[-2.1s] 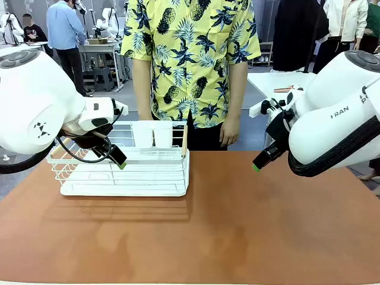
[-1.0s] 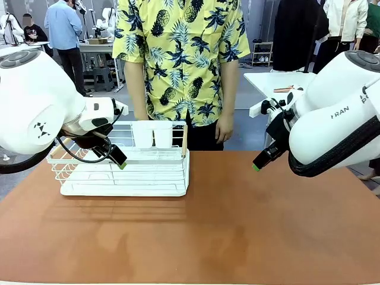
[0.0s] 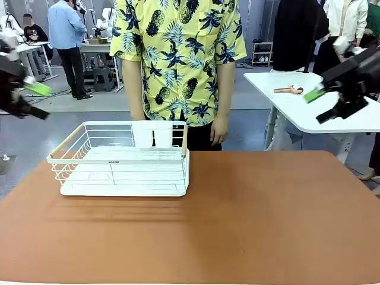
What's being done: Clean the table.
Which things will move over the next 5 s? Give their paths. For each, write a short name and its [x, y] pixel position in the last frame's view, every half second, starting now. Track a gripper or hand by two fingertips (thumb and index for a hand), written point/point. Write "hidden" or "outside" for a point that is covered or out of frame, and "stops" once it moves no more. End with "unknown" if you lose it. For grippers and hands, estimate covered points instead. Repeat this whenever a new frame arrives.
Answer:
pink-handled lint roller: [290, 90] [290, 90] [290, 90] [290, 90] [290, 90] [290, 90] [290, 90] [258, 96] [209, 98] [157, 100] [104, 102]
hand on the left: [146, 137]/[142, 144] [146, 137]/[142, 144] [146, 138]/[142, 144] [145, 139]/[142, 145] [166, 140]/[162, 146] [199, 136]/[195, 141] [237, 128]/[231, 133] [247, 91]/[244, 97] [207, 87]/[202, 92] [154, 91]/[145, 95] [100, 95]/[89, 97]
hand on the right: [211, 140]/[212, 145] [212, 140]/[212, 146] [212, 141]/[213, 146] [212, 137]/[213, 142] [219, 125]/[220, 129] [245, 109]/[248, 112] [281, 90]/[287, 90] [257, 89]/[263, 93] [249, 103]/[254, 108] [246, 120]/[248, 125] [242, 137]/[243, 143]
robot's left gripper: [44, 96]/[45, 118] outside outside outside stops
robot's right gripper: [321, 121]/[312, 99] outside outside outside outside stops

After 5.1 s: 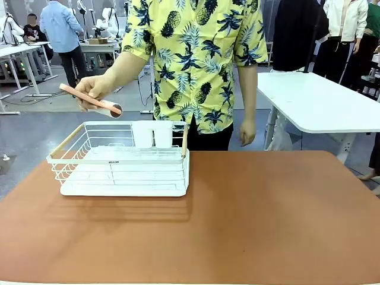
pink-handled lint roller: [94, 102] [96, 103] [97, 104] [91, 101] [87, 100] [85, 101] [82, 100] [81, 99] [81, 100] [82, 101] [82, 104]
hand on the left: [90, 96]/[78, 98] [92, 97]/[80, 99] [94, 97]/[81, 100] [88, 95]/[75, 97] [84, 94]/[72, 97] [82, 95]/[70, 98] [79, 93]/[68, 96] [78, 92]/[66, 96] [78, 93]/[66, 97] [79, 94]/[68, 99] [77, 96]/[67, 102]
hand on the right: [242, 141]/[242, 146] [242, 143]/[242, 148] [243, 145]/[242, 150] [230, 146]/[230, 150] stops
robot's left gripper: outside outside outside outside [31, 56]/[11, 89] [49, 69]/[30, 98] [58, 74]/[40, 103] [68, 78]/[51, 107] [71, 86]/[60, 105] [70, 94]/[67, 99] [71, 95]/[68, 99]

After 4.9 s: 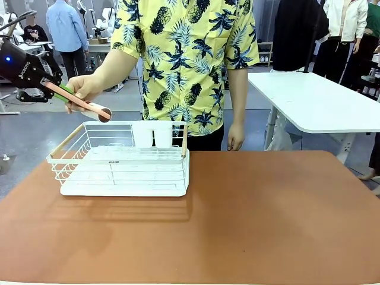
white wire dish rack: [121, 160] [121, 160] [121, 160] [121, 160] [122, 160] [128, 156] [195, 139] [218, 124] [222, 111] [199, 97] [176, 90]
pink-handled lint roller: [81, 103] [83, 105] [83, 105] [84, 105] [84, 105] [84, 105] [84, 105] [83, 105] [76, 107] [40, 111] [53, 117]
hand on the left: [78, 96]/[67, 100] [76, 97]/[66, 110] [79, 108]/[69, 122] [81, 119]/[73, 133] [85, 127]/[77, 142] [93, 125]/[86, 141] [147, 115]/[136, 133] [163, 104]/[153, 125] [165, 95]/[158, 116] [151, 87]/[146, 105] [134, 84]/[131, 100]
hand on the right: [229, 147]/[229, 151] [230, 147]/[230, 151] [218, 145]/[219, 153] [206, 143]/[209, 154] [195, 142]/[200, 157] [191, 144]/[198, 164] [240, 129]/[254, 138] [255, 117]/[268, 124] [255, 104]/[266, 112] [231, 87]/[240, 100] [207, 80]/[214, 91]
robot's left gripper: [71, 94]/[67, 100] [73, 94]/[69, 101] [73, 95]/[69, 101] [73, 95]/[69, 101] [73, 95]/[69, 101] [73, 95]/[69, 101] [73, 95]/[69, 101] [73, 95]/[69, 101] [69, 97]/[64, 103] [32, 95]/[24, 98] [48, 102]/[42, 101]

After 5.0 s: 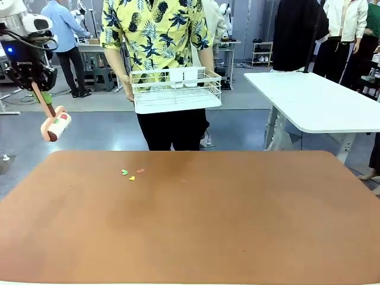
pink-handled lint roller: [53, 117] [55, 116] [64, 123] [81, 137] [92, 145] [100, 151] [102, 159] [105, 161] [122, 162] [138, 162] [149, 162]
green paper scrap: [125, 172] [125, 172] [125, 172] [125, 172] [125, 172] [125, 172] [125, 172] [125, 172] [133, 169] [147, 166] [156, 166]
hand on the left: [134, 84]/[131, 100] [137, 85]/[132, 101] [139, 85]/[134, 100] [143, 83]/[138, 99] stops
hand on the right: [207, 80]/[214, 91] [208, 81]/[214, 93] [213, 81]/[218, 94] [217, 80]/[222, 94] stops
robot's left gripper: [48, 102]/[42, 101] [50, 102]/[44, 101] [59, 109]/[53, 108] [77, 127]/[72, 127] [90, 133]/[86, 133] [95, 139]/[90, 140] [96, 146]/[91, 147] [100, 148]/[95, 149] [115, 149]/[111, 151] [132, 150]/[127, 152] [143, 150]/[139, 152]

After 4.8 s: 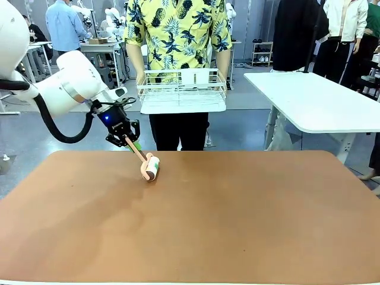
white wire dish rack: [182, 91] [182, 91] [182, 91] [183, 92] [185, 93] [188, 93] [191, 93] [190, 94] [184, 98] [192, 98] [201, 103]
pink-handled lint roller: [146, 162] [154, 163] [157, 147] [139, 135] [107, 131] [73, 131] [46, 131] stops
yellow paper scrap: hidden [164, 173] [166, 158] [148, 148] [114, 147] [79, 148] [52, 149] stops
red paper scrap: hidden [161, 162] [164, 146] [147, 136] [115, 133] [83, 134] [57, 135] stops
hand on the left: [144, 81]/[140, 97] [144, 81]/[140, 97] [144, 81]/[140, 97] [145, 82]/[140, 98] [147, 82]/[142, 99] [150, 82]/[145, 99] [153, 83]/[148, 99] [152, 83]/[147, 100] [141, 87]/[134, 104] [136, 90]/[130, 108] [143, 94]/[135, 109]
hand on the right: [218, 80]/[223, 94] [218, 80]/[223, 94] [219, 80]/[224, 94] [220, 81]/[225, 95] [222, 81]/[227, 96] [225, 81]/[229, 96] [228, 81]/[232, 96] [229, 83]/[234, 99] [227, 86]/[233, 102] [236, 83]/[245, 95] [252, 92]/[264, 102]
robot's left gripper: [140, 150]/[135, 152] [148, 150]/[143, 152] [151, 138]/[147, 140] [143, 120]/[138, 122] [86, 114]/[80, 115] [46, 113]/[38, 112] [42, 115]/[35, 114] stops

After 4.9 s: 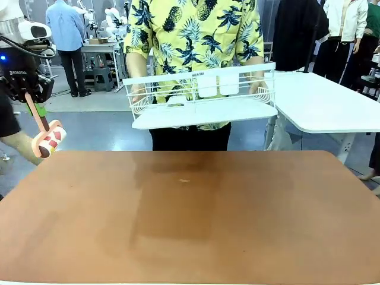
white wire dish rack: [202, 97] [199, 126] [193, 153] [192, 157] [191, 160] stops
pink-handled lint roller: [46, 131] [46, 131] [46, 131] [46, 131] [46, 131] [50, 129] [54, 127] [61, 131] [69, 135] [74, 141] [76, 149]
green paper scrap: hidden hidden hidden hidden hidden hidden hidden hidden hidden [77, 148] [78, 155]
hand on the left: [143, 91]/[136, 105] [143, 107]/[133, 126] [137, 126]/[128, 146] [137, 129]/[128, 148] [137, 132]/[128, 149] [141, 134]/[136, 148] [146, 136]/[144, 147] [147, 136]/[146, 147] stops
hand on the right: [252, 88]/[263, 97] [254, 107]/[265, 123] [248, 123]/[256, 142] [246, 127]/[254, 145] [245, 131]/[252, 148] [240, 134]/[245, 148] [236, 137]/[237, 147] [234, 137]/[235, 147] [232, 137]/[233, 147] stops
robot's left gripper: [42, 115]/[35, 114] [42, 115]/[35, 114] [42, 115]/[35, 114] [42, 115]/[35, 114] [42, 115]/[35, 114] [42, 115]/[35, 114] [48, 113]/[40, 114] [60, 112]/[54, 115] [67, 115]/[65, 119] [68, 132]/[66, 137] [72, 144]/[70, 149]

